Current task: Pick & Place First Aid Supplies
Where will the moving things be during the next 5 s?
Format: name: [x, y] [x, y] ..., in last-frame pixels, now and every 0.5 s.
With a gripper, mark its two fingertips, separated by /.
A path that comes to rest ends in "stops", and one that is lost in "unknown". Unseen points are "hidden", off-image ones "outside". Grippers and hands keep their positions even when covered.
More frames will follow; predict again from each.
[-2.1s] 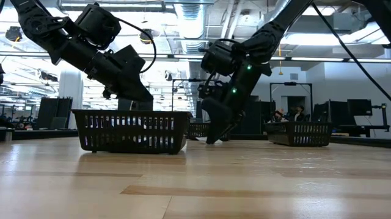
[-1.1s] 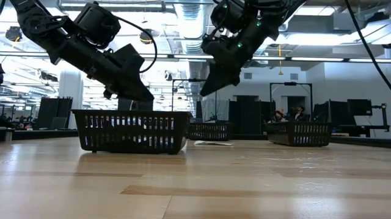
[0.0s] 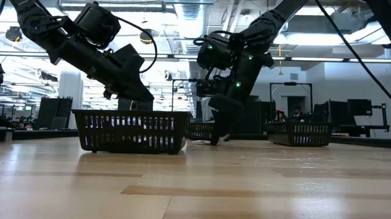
white first aid packet: [211, 141] [209, 100] [189, 43] [189, 49] [186, 48] [185, 47] [184, 42] [184, 45] [185, 58] [187, 100] [189, 137]
robot's left gripper: [150, 101]/[153, 100] [152, 100]/[155, 98] [168, 68]/[167, 65] [170, 58]/[169, 55] [171, 51]/[169, 47] [170, 46]/[169, 44] [171, 49]/[171, 49] [171, 50]/[171, 50] [171, 50]/[171, 50] [171, 52]/[171, 52] [171, 54]/[171, 54]
robot's right gripper: [216, 150]/[216, 149] [210, 122]/[210, 122] [187, 48]/[187, 48] [187, 52]/[187, 52] [186, 50]/[186, 50] [186, 50]/[186, 50] [183, 44]/[183, 44] [181, 35]/[180, 44] [188, 65]/[190, 78] stops

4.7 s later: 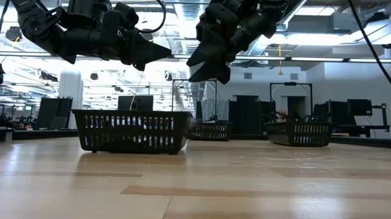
white first aid packet: [188, 123] [189, 142] [189, 142] [189, 142] [189, 142] [189, 142] [189, 142] [188, 142] hidden hidden [158, 115]
robot's left gripper: [171, 52]/[171, 52] [171, 55]/[171, 54] [169, 71]/[169, 71] [168, 74]/[169, 72] [168, 74]/[169, 72] [168, 75]/[169, 72] [167, 75]/[169, 72] [167, 76]/[168, 74] [167, 76]/[168, 74] [162, 90]/[163, 87] [158, 99]/[160, 93]
robot's right gripper: [189, 66]/[191, 80] [193, 70]/[194, 84] [209, 94]/[204, 100] [211, 125]/[203, 127] [205, 136]/[197, 136] [202, 137]/[193, 137] [203, 142]/[195, 146] [199, 144]/[196, 145] [197, 145]/[197, 145] [188, 136]/[188, 136] [178, 124]/[178, 124]

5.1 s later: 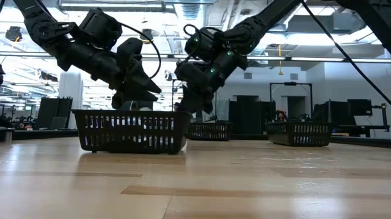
white first aid packet: [158, 115] [150, 102] [150, 102] [150, 102] [150, 102] [150, 102] [150, 103] [149, 107] [145, 115] [141, 122] [141, 123]
robot's left gripper: [157, 100]/[160, 93] [156, 101]/[159, 94] [159, 96]/[161, 92] [159, 97]/[161, 93] [159, 96]/[160, 94] [155, 103]/[157, 100] [154, 104]/[154, 104] [153, 105]/[154, 105] [144, 104]/[145, 104] [138, 105]/[145, 104] [146, 62]/[148, 58]
robot's right gripper: [176, 120]/[176, 120] [165, 100]/[165, 100] [166, 100]/[166, 100] [166, 99]/[166, 99] [168, 101]/[168, 101] [167, 100]/[167, 100] [167, 100]/[167, 100] [166, 98]/[168, 102] [169, 99]/[174, 108] [171, 100]/[177, 109] [173, 93]/[179, 104]

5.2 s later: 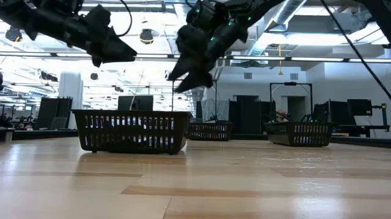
robot's left gripper: [136, 60]/[137, 56] [123, 64]/[124, 59] [114, 70]/[114, 62] [112, 67]/[111, 58] [103, 50]/[95, 38] [109, 67]/[105, 56] [110, 87]/[107, 77] [109, 94]/[106, 85] stops
robot's right gripper: [170, 80]/[176, 92] outside/[194, 18] outside outside outside/[329, 8] [346, 22]/[320, 42] [352, 33]/[323, 53] stops

